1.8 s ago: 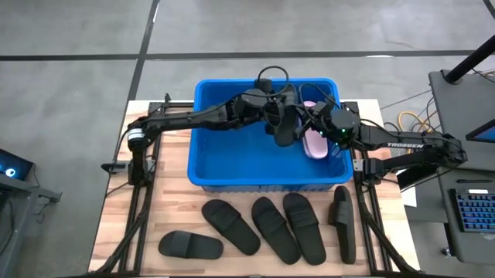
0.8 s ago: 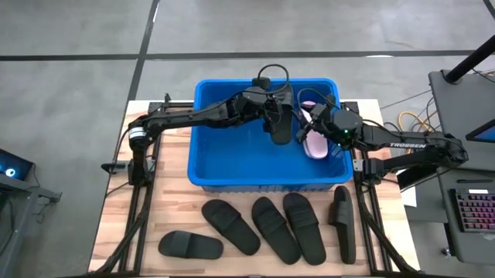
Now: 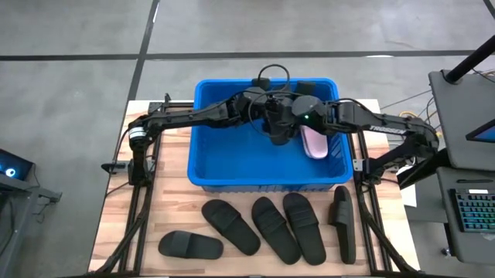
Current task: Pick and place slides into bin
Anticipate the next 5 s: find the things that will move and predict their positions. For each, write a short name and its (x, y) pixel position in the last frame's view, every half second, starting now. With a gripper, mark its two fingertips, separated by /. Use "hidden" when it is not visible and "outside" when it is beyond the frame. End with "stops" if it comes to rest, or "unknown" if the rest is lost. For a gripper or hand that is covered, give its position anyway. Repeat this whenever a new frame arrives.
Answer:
black slide sandal: (281, 114) (279, 114) (279, 114) (280, 114) (281, 116) (283, 123) (285, 131) (288, 132) stops
robot's left gripper: (281, 99)/(282, 100) (281, 99)/(281, 100) (281, 99)/(281, 100) (281, 99)/(281, 100) (270, 91)/(273, 101) (258, 78)/(263, 92) (239, 64)/(246, 78) (234, 63)/(242, 77) (235, 66)/(243, 80) stops
robot's right gripper: (282, 109)/(286, 96) (286, 107)/(289, 95) (284, 104)/(287, 94) (286, 100)/(286, 100) (289, 100)/(289, 100) (287, 111)/(287, 111) (288, 120)/(288, 120) (288, 121)/(288, 121) (290, 122)/(290, 119) (292, 126)/(295, 117) (283, 112)/(288, 104)

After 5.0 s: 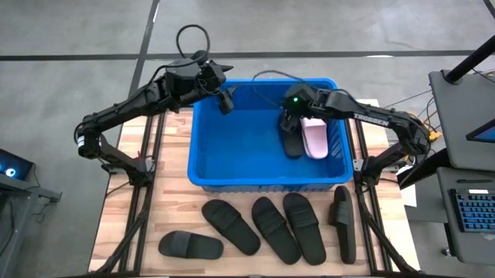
black slide sandal: (190, 246) (190, 246) (190, 246) (190, 246) (190, 246) (190, 246) (190, 246) (189, 245) (190, 242) (191, 239) (224, 210)
robot's left gripper: (232, 67)/(240, 81) (218, 86)/(221, 101) (207, 120)/(208, 130) (210, 163)/(214, 170) (197, 210)/(207, 219) (188, 233)/(200, 240) (183, 242)/(195, 248) (177, 243)/(188, 248) (179, 241)/(180, 241) (188, 242)/(188, 242) (231, 226)/(231, 226)
robot's right gripper: (283, 112)/(288, 104) (286, 97)/(291, 90) (287, 103)/(290, 96) (288, 110)/(292, 104) (293, 119)/(296, 114) stops

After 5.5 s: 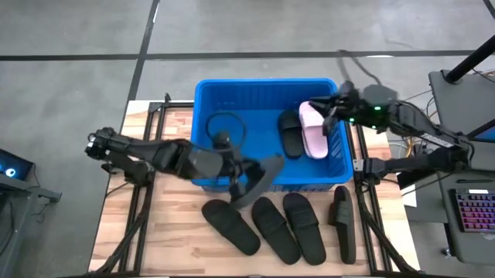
black slide sandal: (258, 181) (267, 149) (277, 116) (288, 107) (292, 118) (292, 122) (292, 127) stops
robot's left gripper: (257, 162)/(257, 162) (258, 107)/(258, 107) (274, 100)/(274, 100) (282, 94)/(282, 94) (286, 105)/(286, 105) (283, 107)/(283, 107) (286, 112)/(286, 112) (283, 113)/(283, 113) (286, 114)/(286, 114) (289, 118)/(289, 118) (291, 119)/(297, 127)
robot's right gripper: (310, 102)/(311, 100) (328, 94)/(330, 92) (332, 86)/(334, 85) (348, 73)/(350, 72) (353, 72)/(356, 70) (351, 78)/(353, 76) stops

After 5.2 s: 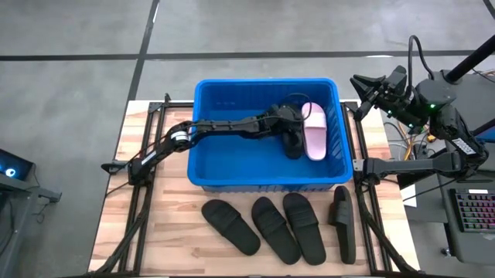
robot's left gripper: (293, 119)/(300, 128) (296, 114)/(305, 125) (298, 111)/(307, 122) (302, 93)/(310, 105) (293, 86)/(294, 102) (256, 127)/(251, 142) (217, 144)/(215, 150) (208, 171)/(207, 174) (206, 198)/(206, 198) (209, 193)/(205, 197) (212, 179)/(195, 195)
robot's right gripper: (350, 79)/(352, 77) (351, 79)/(353, 77) (354, 78)/(356, 76) (357, 78)/(360, 75) (357, 78)/(359, 76) (339, 93)/(339, 91) (309, 107)/(309, 105) (309, 117)/(308, 114) (298, 123)/(297, 119) (289, 127)/(288, 121) (308, 153)/(297, 135)

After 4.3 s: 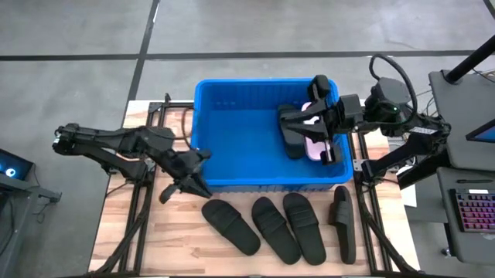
robot's left gripper: (211, 195)/(211, 196) (212, 187)/(198, 200) (233, 156)/(223, 173) (254, 162)/(256, 178) (250, 197)/(257, 210) (234, 223)/(242, 234) (229, 227)/(239, 235) (229, 229)/(240, 235) (222, 223)/(234, 231) (218, 221)/(229, 228) (213, 217)/(224, 224)
robot's right gripper: (289, 124)/(288, 120) (296, 145)/(290, 128) (318, 153)/(307, 134) (344, 144)/(335, 127) (349, 145)/(343, 129) (343, 149)/(336, 133) (338, 151)/(332, 134) stops

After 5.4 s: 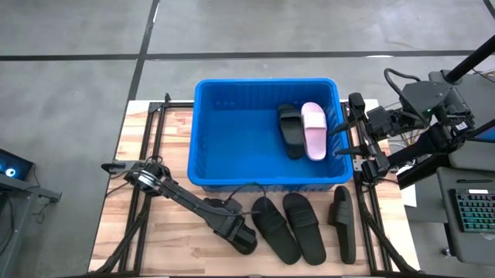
black slide sandal: (228, 225) (237, 240) (271, 219) (280, 157) (271, 126) (262, 123) (262, 124) (262, 128) (262, 133) (263, 132) (266, 132)
robot's left gripper: (219, 222)/(221, 223) (230, 232)/(230, 232) (271, 196)/(271, 196) (272, 136)/(272, 136) (258, 100)/(258, 100) (255, 107)/(255, 107) (257, 108)/(257, 108) (258, 114)/(258, 115) (259, 117)/(259, 117) (259, 115)/(259, 115) (262, 119)/(262, 119)
robot's right gripper: (336, 152)/(329, 135) (337, 151)/(331, 135) (344, 149)/(337, 132) (347, 112)/(349, 96) (353, 87)/(361, 73) (352, 80)/(362, 67) stops

